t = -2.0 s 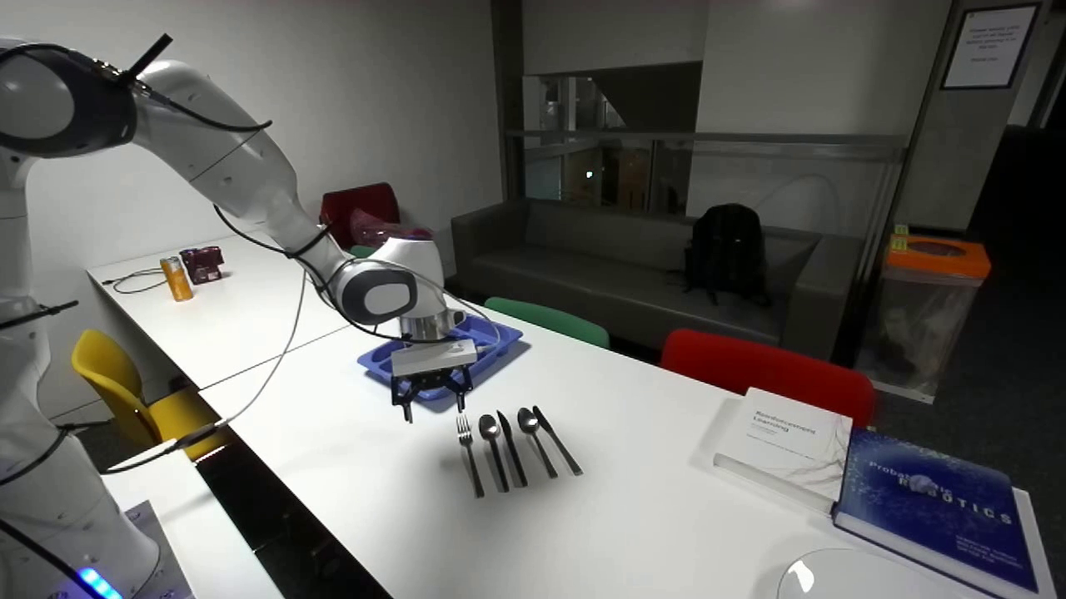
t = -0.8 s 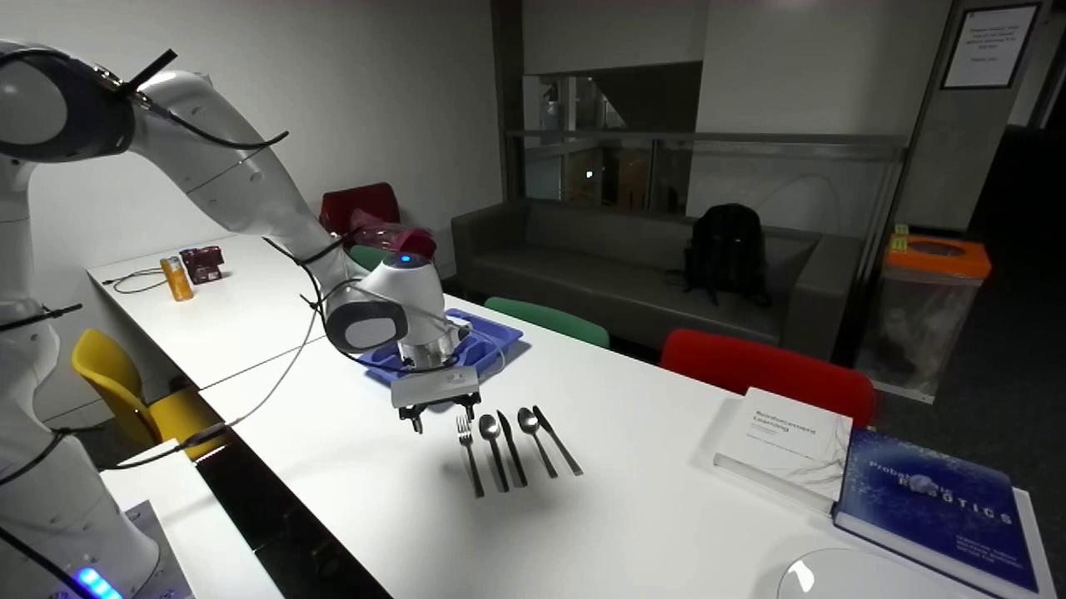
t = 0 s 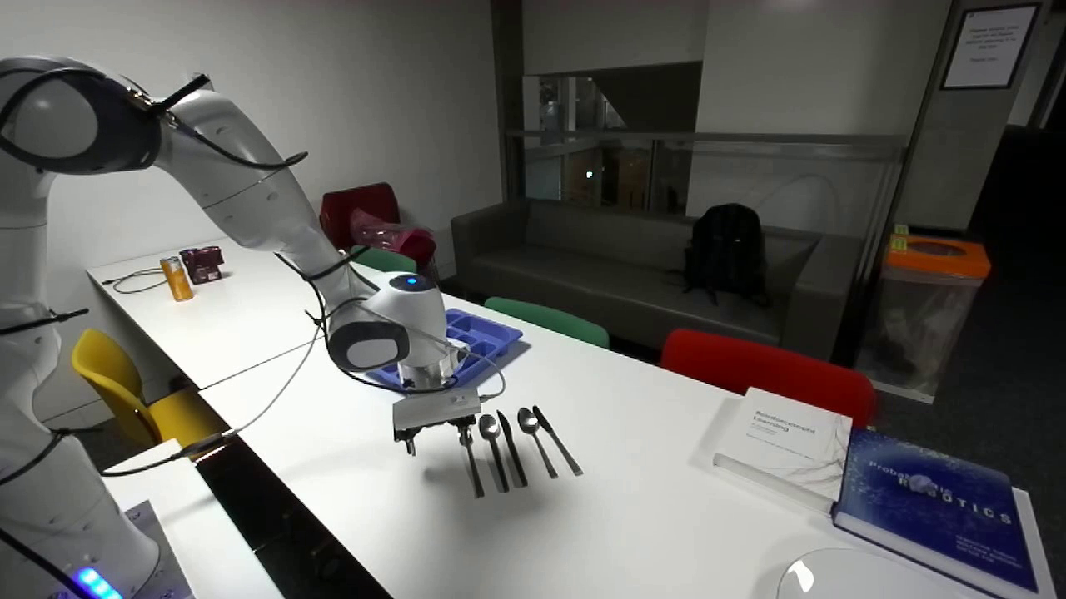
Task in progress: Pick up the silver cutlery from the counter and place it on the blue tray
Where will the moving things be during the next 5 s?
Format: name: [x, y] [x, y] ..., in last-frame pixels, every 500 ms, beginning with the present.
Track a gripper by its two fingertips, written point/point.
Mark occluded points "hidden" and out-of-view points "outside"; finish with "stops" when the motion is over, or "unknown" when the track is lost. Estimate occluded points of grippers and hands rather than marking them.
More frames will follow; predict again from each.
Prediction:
silver fork: [470, 454] [470, 454] [470, 454] [470, 454] [470, 454] [470, 454] [469, 455] [468, 456] [471, 431] [464, 392] [452, 365]
gripper: [463, 442]/[417, 453] [469, 444]/[424, 455] [478, 440]/[433, 452] [481, 446]/[436, 458] [482, 452]/[438, 463] [484, 452]/[440, 463] [479, 455]/[453, 462] [471, 458]/[467, 459] [474, 442]/[470, 443] [469, 389]/[466, 390] [459, 366]/[456, 366]

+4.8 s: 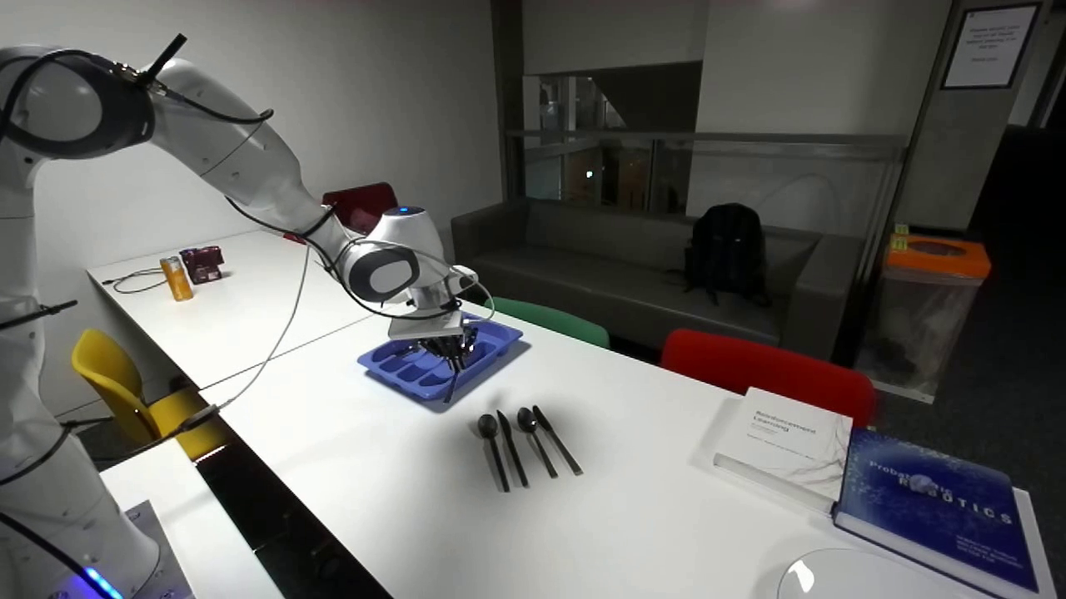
silver fork: [458, 366] [444, 364] [436, 364] [449, 364] [460, 361] [465, 354] [465, 354] [459, 360] stops
gripper: [463, 370]/[459, 371] [450, 364]/[447, 364] [441, 364]/[438, 364] [451, 366]/[448, 366] [464, 361]/[461, 361] [470, 354]/[467, 354] [469, 356]/[467, 355] [464, 358]/[462, 357] [458, 362]/[456, 361] [464, 361]/[446, 355] [467, 346]/[438, 340]

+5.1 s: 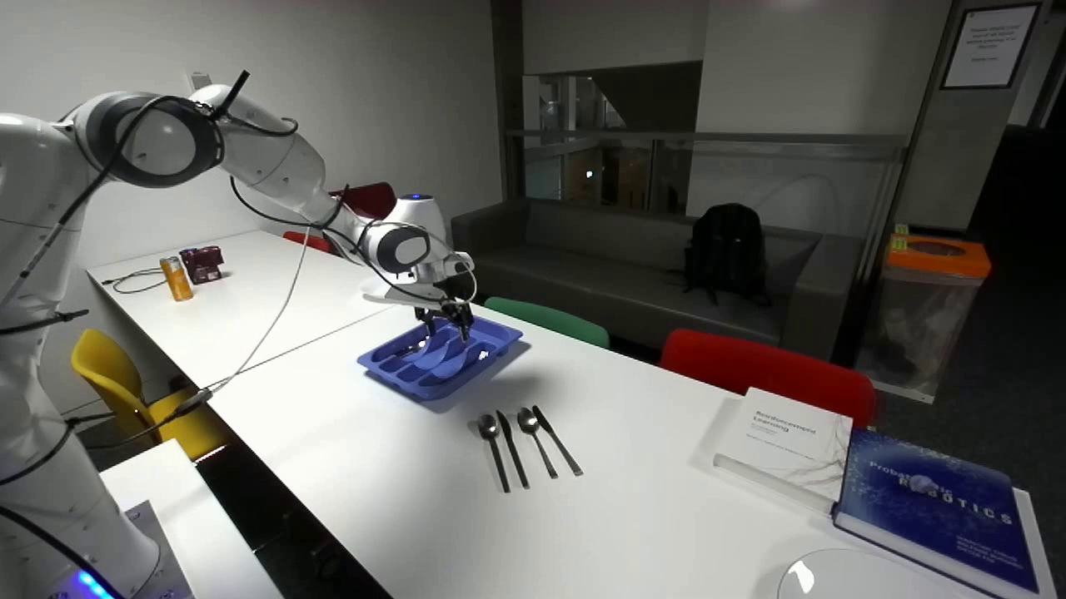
gripper: [465, 341]/[435, 336] [465, 350]/[428, 350] [474, 384]/[432, 389] [483, 401]/[439, 413] [487, 416]/[443, 430] [487, 433]/[442, 446] [494, 434]/[450, 447] [502, 436]/[459, 450] [505, 442]/[462, 454] [507, 447]/[464, 460] [508, 451]/[472, 462]

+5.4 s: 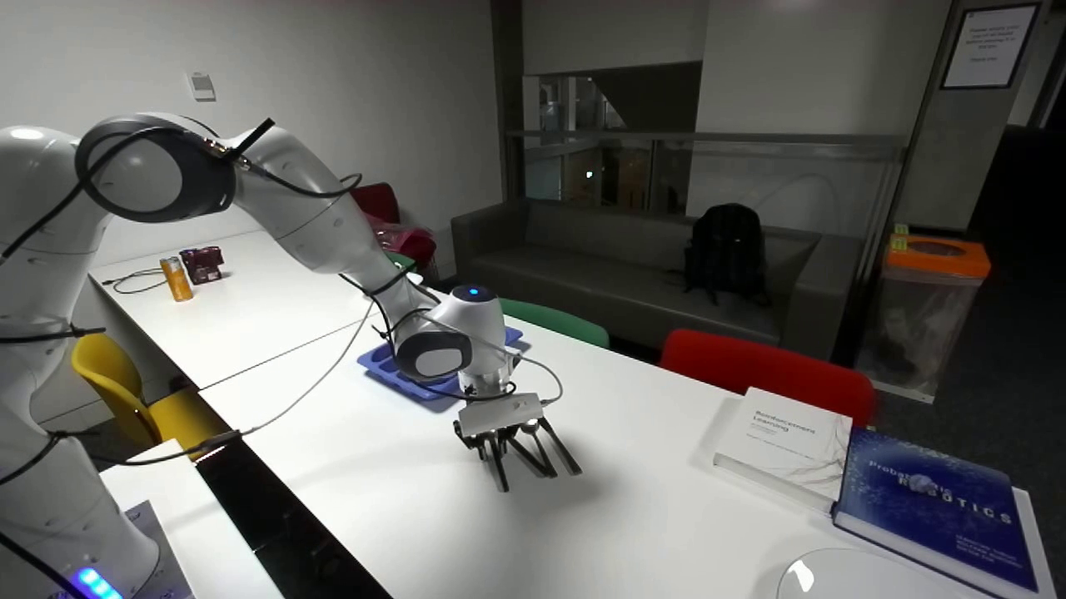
silver spoon: [493, 449] [493, 449] [488, 414] [466, 364] [444, 346] [433, 345] stops
gripper: [503, 455]/[486, 459] [498, 455]/[492, 456] [494, 419]/[488, 421] [472, 368]/[467, 369] [448, 351]/[443, 352] [435, 353]/[430, 352] [435, 353]/[430, 353] [433, 357]/[429, 357] [433, 353]/[429, 353] stops

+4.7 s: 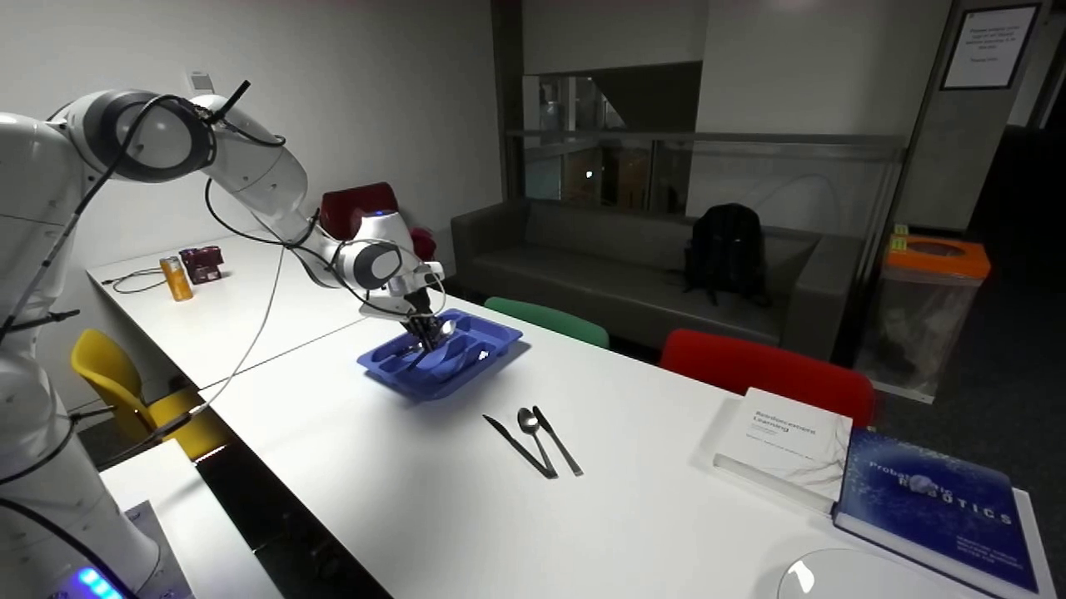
silver spoon: [431, 346] [437, 346] [440, 351] [442, 355] stops
gripper: [434, 350]/[430, 349] [440, 350]/[436, 350] [441, 357]/[438, 356] [444, 361]/[434, 358] [451, 356]/[429, 350] [460, 345]/[431, 343] [477, 355]/[441, 359] [490, 376]/[450, 383] [496, 387]/[455, 394] [497, 394]/[455, 400] [496, 395]/[455, 402]

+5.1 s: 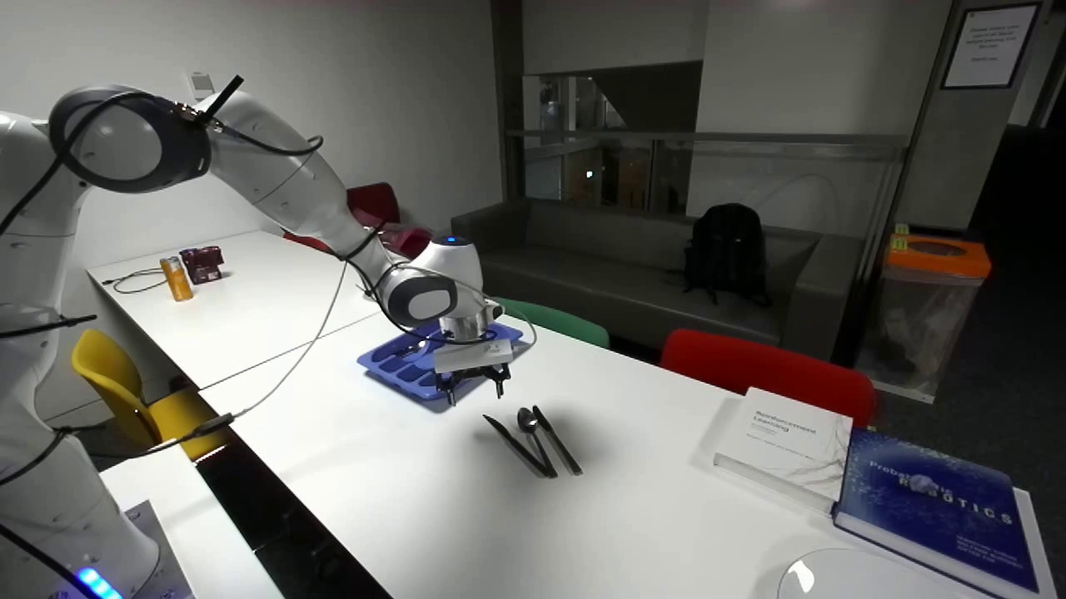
gripper: [498, 397]/[457, 405] [511, 399]/[470, 412] [517, 402]/[477, 420] [519, 418]/[478, 435] [517, 429]/[476, 444] [518, 441]/[477, 455] [525, 445]/[483, 460] [530, 442]/[489, 457] [523, 448]/[497, 457] [514, 451]/[508, 453] [522, 427]/[516, 428]

